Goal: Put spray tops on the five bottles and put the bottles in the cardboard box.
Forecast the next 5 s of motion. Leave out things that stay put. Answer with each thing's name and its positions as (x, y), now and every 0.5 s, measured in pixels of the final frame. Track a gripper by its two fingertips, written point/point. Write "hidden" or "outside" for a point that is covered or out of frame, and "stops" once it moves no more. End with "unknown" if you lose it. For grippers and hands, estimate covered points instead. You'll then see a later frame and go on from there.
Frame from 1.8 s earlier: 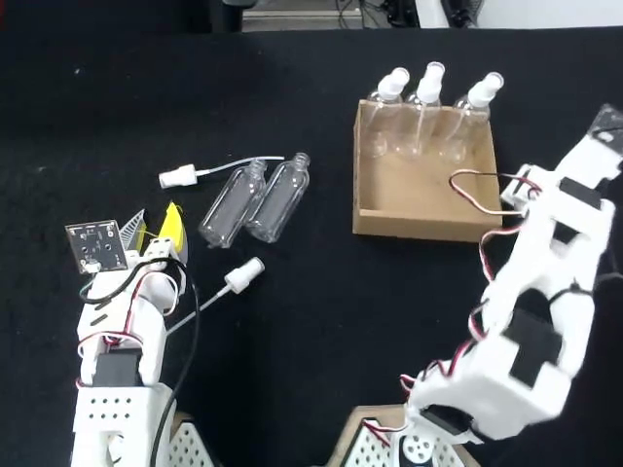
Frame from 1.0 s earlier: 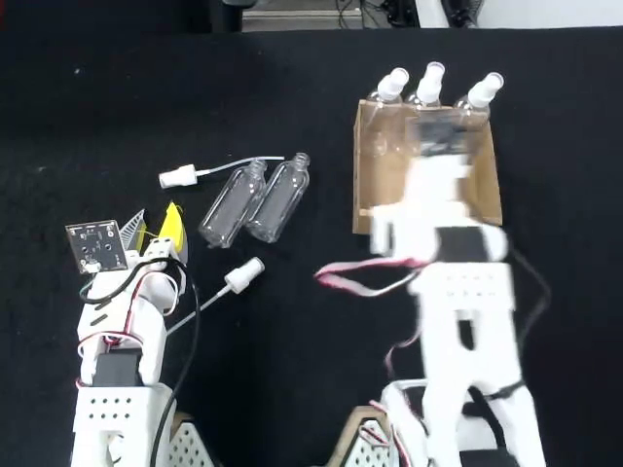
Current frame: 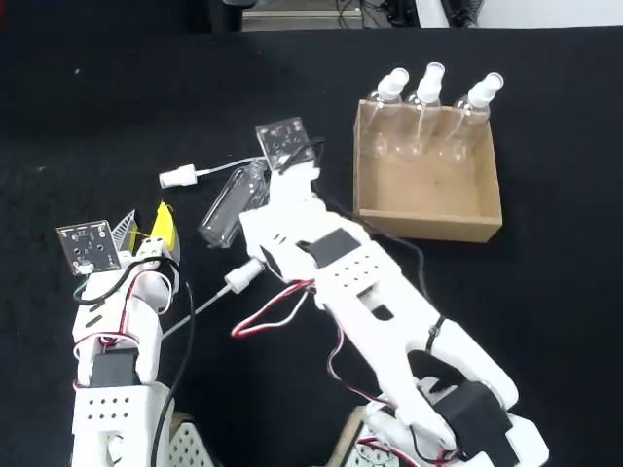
clear plastic bottle: (279, 199) (279, 199) hidden (279, 199) (279, 199) (277, 196) (274, 193) (270, 191) (263, 193) (262, 206) (284, 228)
clear plastic bottle: (233, 204) (233, 204) (233, 204) (233, 204) (233, 204) (220, 200) (208, 195) (201, 193) stops
white spray top with tube: (206, 171) (206, 171) (206, 171) (206, 171) (206, 171) (201, 170) (195, 168) stops
left gripper: (134, 210)/(163, 202) (130, 240)/(158, 232) (150, 291)/(172, 287) stops
right gripper: (260, 220)/(306, 202) (260, 197)/(304, 193) (259, 197)/(300, 202) (260, 201)/(300, 209) (260, 201)/(300, 209) (258, 203)/(297, 210) (256, 204)/(295, 211) (252, 205)/(290, 211) (246, 205)/(282, 210) (247, 214)/(282, 210) (269, 239)/(302, 222)

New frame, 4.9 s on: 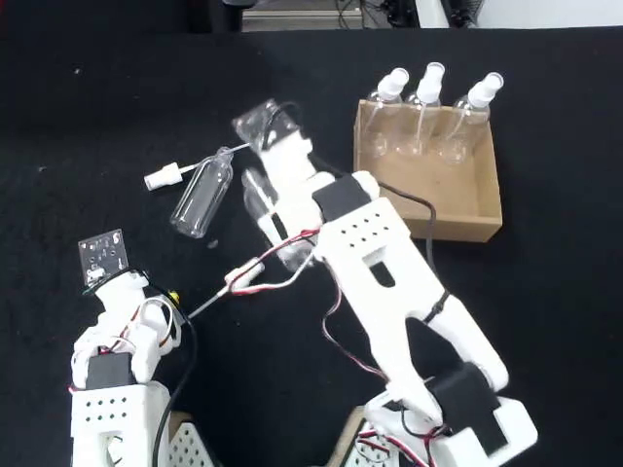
clear plastic bottle: (277, 222) (308, 253) (339, 285) (345, 294) (341, 291) (333, 226) stops
white spray top with tube: (224, 290) (224, 290) (224, 290) (224, 290) (224, 290) (224, 290) (224, 290) (224, 290) hidden hidden (234, 298)
left gripper: (152, 294)/(174, 291) (152, 294)/(174, 291) (152, 294)/(174, 291) (152, 294)/(174, 291) (152, 294)/(174, 291) (152, 294)/(174, 291) (126, 275)/(152, 275) (177, 259)/(207, 266) (221, 268)/(252, 283) (241, 271)/(269, 288) (250, 273)/(272, 286)
right gripper: (263, 233)/(296, 216) (295, 265)/(326, 246) (327, 297)/(355, 275) (334, 306)/(362, 284) (330, 306)/(359, 282) (317, 249)/(353, 231) stops

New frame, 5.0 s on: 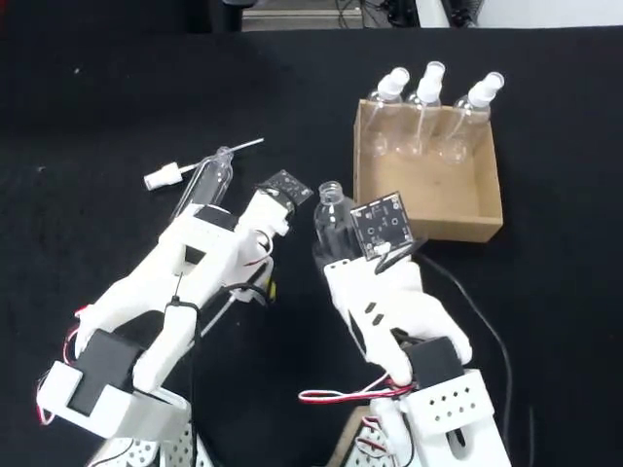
clear plastic bottle: (336, 227) (336, 227) (339, 216) (343, 213) (345, 216) (345, 216) (345, 216) (345, 216) (372, 212) (471, 209) (586, 199)
white spray top with tube: (234, 298) hidden (220, 136) (278, 100) (336, 78) (360, 89) (356, 125) (348, 167) (376, 179) (478, 171) (602, 161)
left gripper: (250, 273)/(272, 286) (245, 258)/(265, 270) (225, 172)/(251, 181) (268, 73)/(306, 83) (325, 44)/(367, 58) (352, 56)/(391, 71) (348, 99)/(383, 111) (315, 133)/(358, 146) (206, 149)/(253, 150) (155, 194)/(194, 187) (192, 237)/(226, 233)
right gripper: (314, 245)/(357, 232) (314, 245)/(357, 232) (313, 231)/(360, 219) (314, 221)/(366, 211) (315, 222)/(368, 211) (315, 222)/(368, 211) (315, 222)/(368, 211) (315, 222)/(368, 211) (342, 216)/(393, 208) (438, 196)/(499, 202) (551, 182)/(615, 208)

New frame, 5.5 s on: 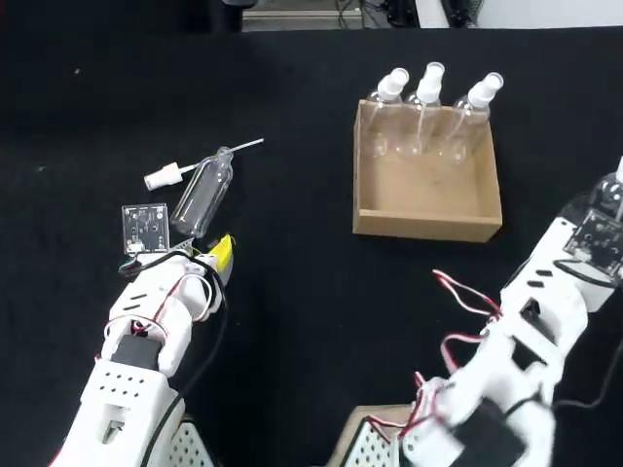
clear plastic bottle: (604, 209) (615, 232) hidden hidden hidden hidden hidden hidden hidden (435, 141) (420, 147)
white spray top with tube: (621, 183) hidden hidden hidden hidden hidden hidden hidden hidden (441, 109) (425, 114)
right gripper: (577, 196)/(621, 223) (597, 219)/(621, 247) (599, 227)/(621, 256) (602, 236)/(621, 265) (604, 244)/(621, 274) (613, 238)/(621, 270) (615, 230)/(621, 263) (611, 217)/(621, 252) (594, 185)/(603, 219) (468, 139)/(506, 157) (397, 122)/(446, 132)

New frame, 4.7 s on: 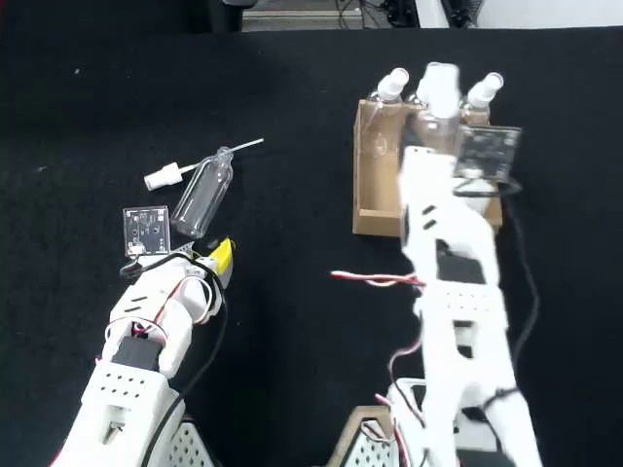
clear plastic bottle: (435, 141) (408, 151) (396, 158) (387, 165) (381, 169) (382, 171) (384, 171) (386, 170) (386, 172) (388, 175) (390, 178)
white spray top with tube: (441, 109) (412, 119) (400, 127) (390, 135) (384, 140) (384, 142) (385, 144) (388, 144) (389, 148) (391, 151) (394, 153)
right gripper: (410, 117)/(461, 127) (385, 127)/(432, 135) (374, 135)/(420, 139) (366, 142)/(410, 143) (359, 147)/(403, 146) (357, 147)/(405, 145) (354, 146)/(408, 143) (355, 146)/(416, 145) (356, 147)/(432, 149) (359, 150)/(442, 153) (363, 154)/(451, 156)

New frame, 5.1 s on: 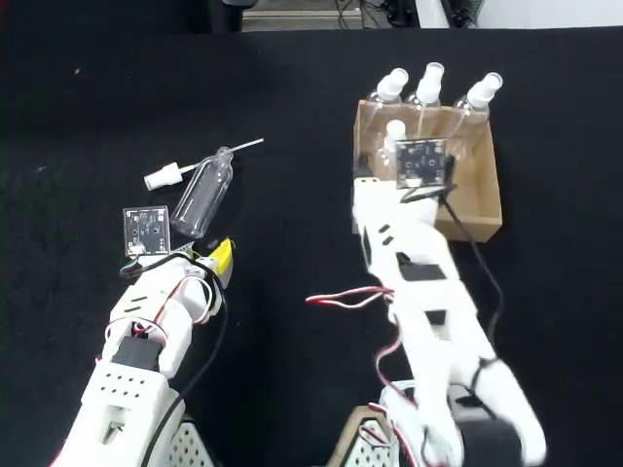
clear plastic bottle: (202, 194) (202, 194) (202, 194) (202, 194) (202, 194) (203, 196) (207, 209) (215, 232) (244, 266) (295, 302) (311, 317)
left gripper: (195, 241)/(229, 238) (195, 241)/(229, 238) (153, 238)/(190, 230) (93, 240)/(135, 223) (34, 250)/(78, 222) (21, 255)/(65, 225) stops
right gripper: (363, 155)/(452, 157) (378, 197)/(475, 198) (314, 214)/(404, 194) (245, 209)/(325, 186) (189, 190)/(256, 185) (179, 199)/(231, 201) (188, 218)/(226, 214) (200, 242)/(235, 229) (229, 279)/(263, 262) (283, 318)/(314, 297) (299, 332)/(328, 308)

